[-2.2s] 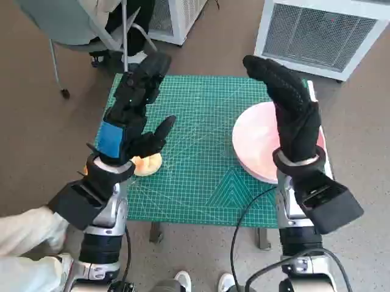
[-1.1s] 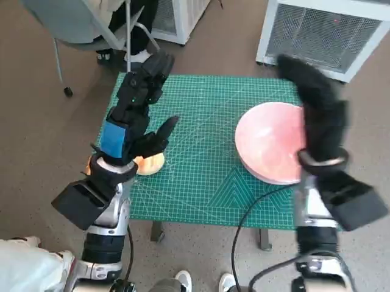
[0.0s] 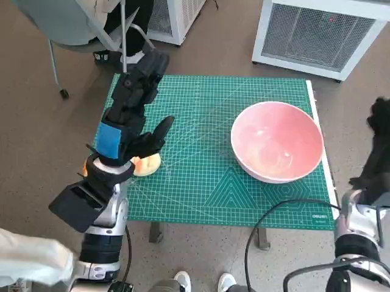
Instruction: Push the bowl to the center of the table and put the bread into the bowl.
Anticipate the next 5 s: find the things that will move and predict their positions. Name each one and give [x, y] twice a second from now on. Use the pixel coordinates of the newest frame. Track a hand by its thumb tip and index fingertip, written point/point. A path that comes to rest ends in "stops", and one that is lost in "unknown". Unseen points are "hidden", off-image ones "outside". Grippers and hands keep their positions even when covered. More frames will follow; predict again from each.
pink bowl: [278, 142] [278, 142] [271, 142] [258, 141] [241, 139] [236, 138] [231, 137] [228, 137] stops
left robot hand: [172, 117]/[165, 55] [172, 118]/[165, 56] [168, 119]/[162, 57] [164, 121]/[157, 59] [156, 124]/[148, 61] [137, 127]/[127, 64] [117, 130]/[106, 68] [91, 143]/[88, 84] [79, 170]/[90, 115] [81, 195]/[103, 142] [90, 196]/[118, 152]
right robot hand: [389, 119]/[380, 100] [384, 133]/[351, 120] [356, 131]/[324, 122] [331, 123]/[301, 118] [319, 109]/[287, 105] [318, 94]/[287, 89] [318, 79]/[287, 72] [323, 72]/[277, 50] [326, 88]/[261, 50] [323, 111]/[250, 66] [323, 110]/[251, 67]

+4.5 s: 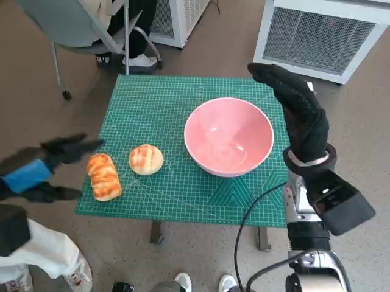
long bread loaf: [102, 178] [102, 178] [102, 178] [102, 178] [102, 178] [102, 177] [102, 176] [102, 178] [100, 181] [119, 150] [138, 119]
left robot hand: [81, 195]/[103, 142] [90, 196]/[118, 152] [92, 195]/[124, 159] [93, 193]/[127, 166] [91, 192]/[123, 168] [91, 190]/[122, 168] [92, 187]/[121, 165] [91, 187]/[120, 168] [91, 189]/[118, 172] [107, 159]/[137, 138] [123, 129]/[156, 104]
right robot hand: [323, 111]/[250, 66] [323, 110]/[251, 67] [325, 111]/[252, 69] [326, 113]/[253, 71] [328, 115]/[255, 73] [326, 116]/[254, 74] [323, 116]/[252, 75] [323, 116]/[253, 76] [323, 117]/[253, 77] [325, 117]/[256, 77] [326, 117]/[258, 78]

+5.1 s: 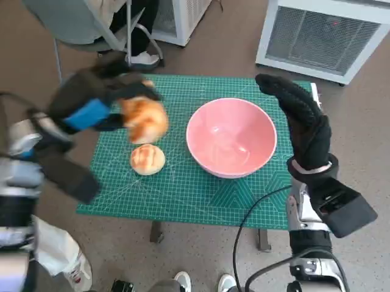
long bread loaf: [142, 113] [175, 117] [207, 122] [217, 136] [226, 142] [220, 142] [219, 142] stops
left robot hand: [126, 123]/[160, 97] [160, 127]/[192, 104] [194, 131]/[225, 110] [202, 135]/[237, 111] [201, 137]/[238, 98] [183, 132]/[215, 81] [153, 143]/[181, 91] [144, 155]/[168, 105] [143, 166]/[164, 121] [141, 171]/[162, 135] [139, 168]/[160, 140]

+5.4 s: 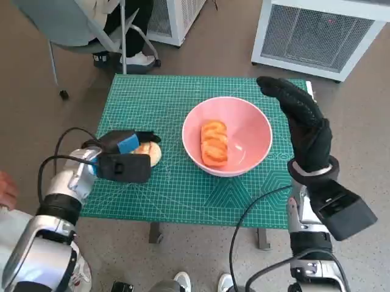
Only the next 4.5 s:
round bread bun: [144, 154] [146, 135] [177, 100] [221, 111] [239, 119] [241, 126] [243, 134] [244, 137] stops
left robot hand: [138, 164]/[160, 140] [135, 145]/[161, 122] [170, 118]/[193, 84] [212, 127]/[240, 97] [230, 133]/[258, 101] [232, 139]/[257, 100] [234, 144]/[256, 98] [219, 118]/[221, 57] [191, 102]/[172, 32] [177, 103]/[160, 33]
right robot hand: [327, 120]/[259, 80] [326, 120]/[258, 80] [325, 120]/[258, 80] [329, 120]/[260, 80] [331, 119]/[262, 79] [333, 119]/[263, 79] [334, 119]/[264, 79] [343, 108]/[271, 64] [347, 96]/[270, 46] [347, 90]/[268, 40]

